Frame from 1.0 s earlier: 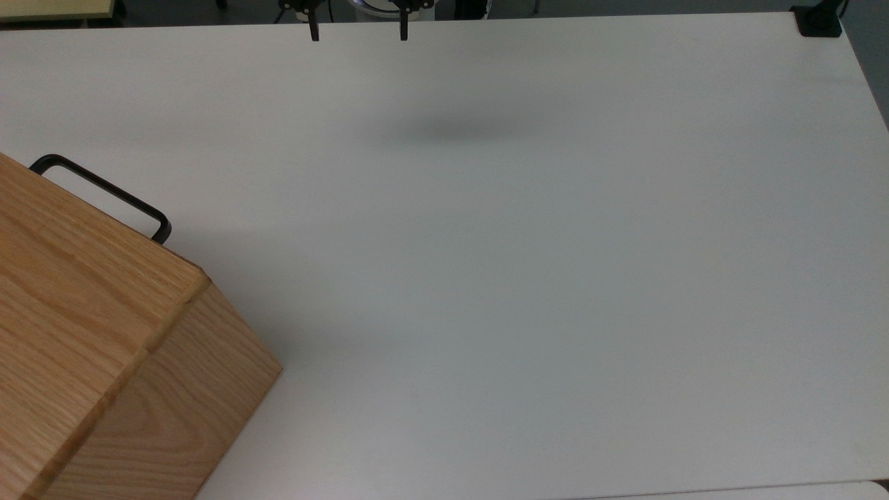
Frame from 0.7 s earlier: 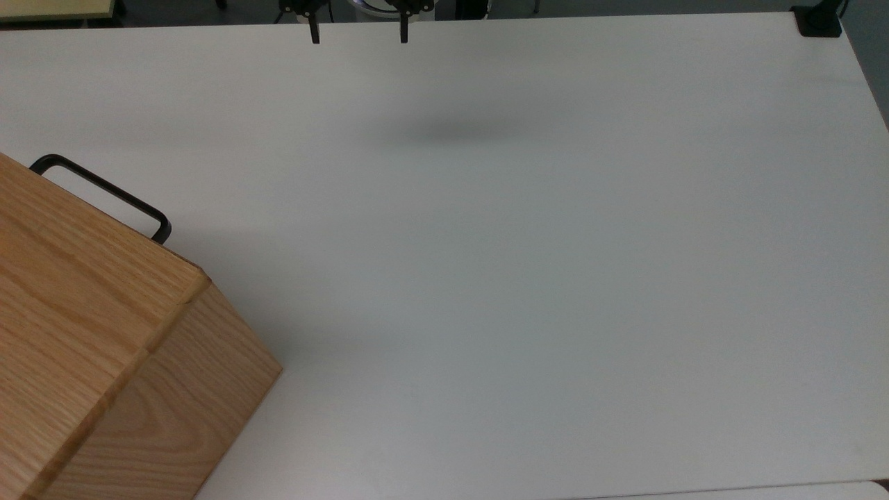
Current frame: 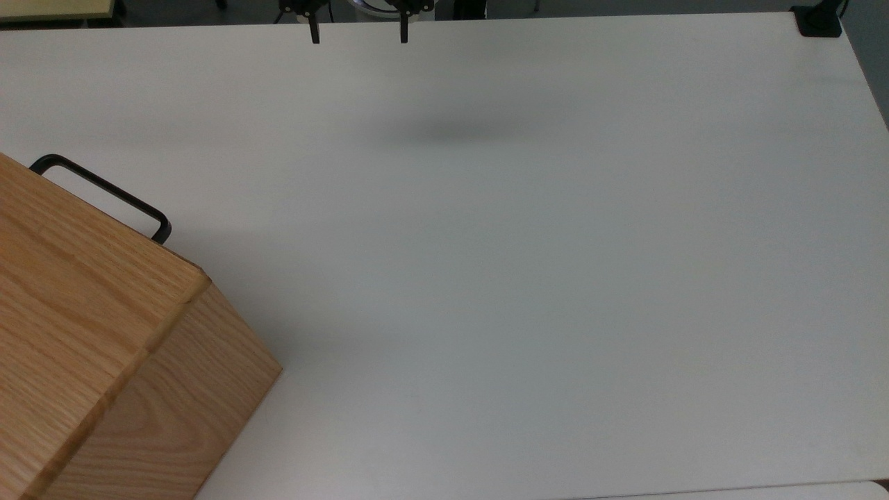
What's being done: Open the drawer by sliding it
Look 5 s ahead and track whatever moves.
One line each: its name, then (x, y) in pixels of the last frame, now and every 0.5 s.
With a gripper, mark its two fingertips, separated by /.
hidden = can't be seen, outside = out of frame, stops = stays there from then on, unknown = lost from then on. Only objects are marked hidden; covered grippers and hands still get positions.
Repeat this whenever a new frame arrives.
wooden drawer with black handle: (19, 318) (19, 318) (19, 318) (19, 318) (19, 318) (19, 318) (19, 318) (19, 318) (33, 302) (74, 255) (104, 222)
gripper: (320, 42)/(400, 42) (318, 42)/(398, 42) (307, 39)/(386, 53) (250, 89)/(294, 131) (213, 121)/(214, 152) (150, 153)/(134, 173) (123, 175)/(109, 186) (113, 189)/(101, 200) (125, 177)/(115, 186) (161, 138)/(154, 148) (189, 105)/(184, 115)

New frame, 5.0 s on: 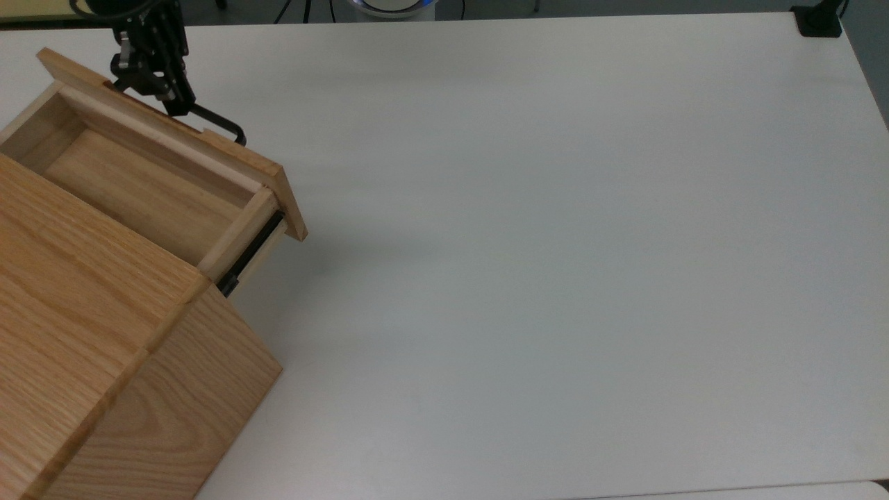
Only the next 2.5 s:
wooden drawer with black handle: (104, 222) (146, 178) (169, 153) stops
gripper: (189, 105)/(184, 115) (226, 64)/(222, 74) (255, 17)/(250, 46) outside/(289, 21) (322, 42)/(378, 72) (311, 74)/(385, 91)

